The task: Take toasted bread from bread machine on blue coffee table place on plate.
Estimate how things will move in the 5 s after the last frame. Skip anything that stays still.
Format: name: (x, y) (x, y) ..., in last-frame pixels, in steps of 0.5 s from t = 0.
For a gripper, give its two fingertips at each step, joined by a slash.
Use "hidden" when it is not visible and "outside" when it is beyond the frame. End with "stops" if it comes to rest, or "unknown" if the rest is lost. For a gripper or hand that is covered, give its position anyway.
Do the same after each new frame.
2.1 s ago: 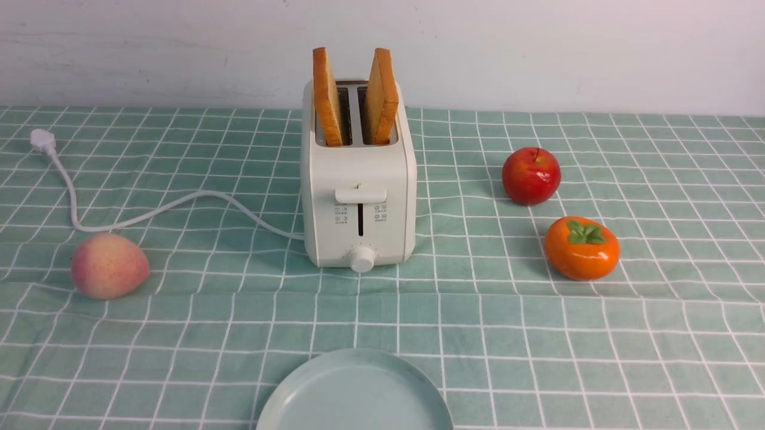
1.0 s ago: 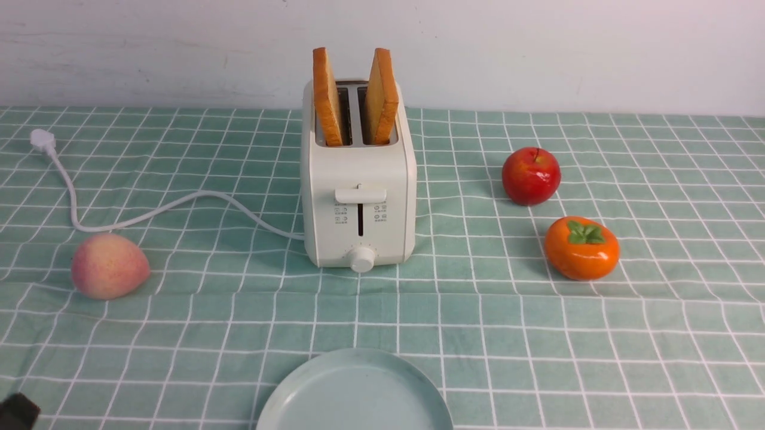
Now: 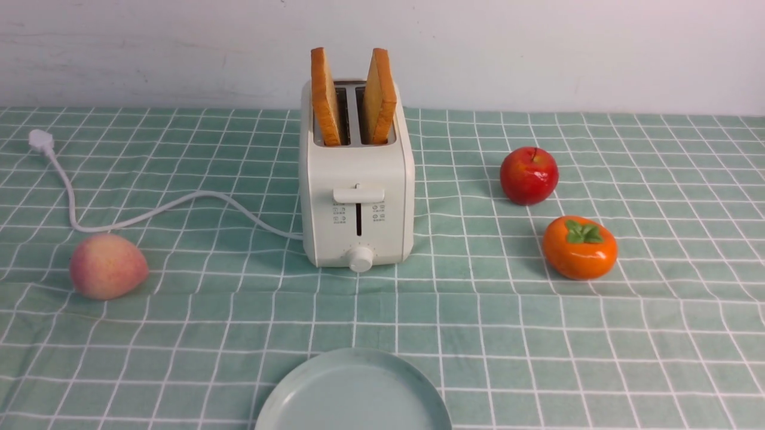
toasted bread slice: (327, 105) (327, 105) (327, 105) (327, 106) (321, 128) (325, 219) (348, 364) (338, 404) stops
robot's left gripper: outside (215, 144)/(215, 144) (305, 88)/(306, 88) (312, 110)/(352, 104) (281, 34)/(291, 33) (315, 290)/(324, 288) (332, 393)/(358, 388) (262, 362)/(309, 362) (147, 270)/(147, 270) (4, 382)/(4, 382) (31, 429)/(31, 429)
robot's right gripper: outside outside outside outside outside (764, 373)/outside (758, 342)/(763, 343) outside (646, 50)/(652, 52) (432, 34)/(451, 35) (368, 88)/(406, 98)

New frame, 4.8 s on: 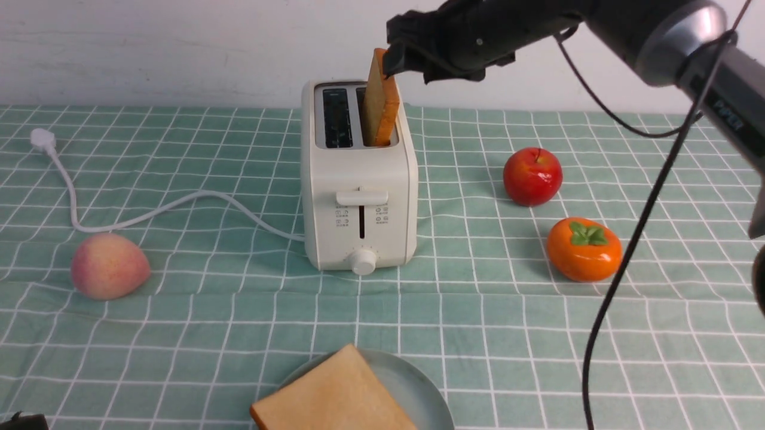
toasted bread slice: (381, 105) (385, 100) (497, 43) (402, 301) (354, 407) (354, 415) stops
robot's left gripper: outside (26, 426)/(27, 426) outside outside outside (36, 426)/(36, 426) (36, 423)/(36, 423) (37, 419)/(37, 419) (39, 426)/(39, 426) (23, 419)/(23, 419) outside
robot's right gripper: (388, 67)/(425, 72) (384, 91)/(392, 93) outside (427, 338)/(436, 338) (338, 399)/(354, 395) (428, 294)/(456, 282) outside outside outside stops

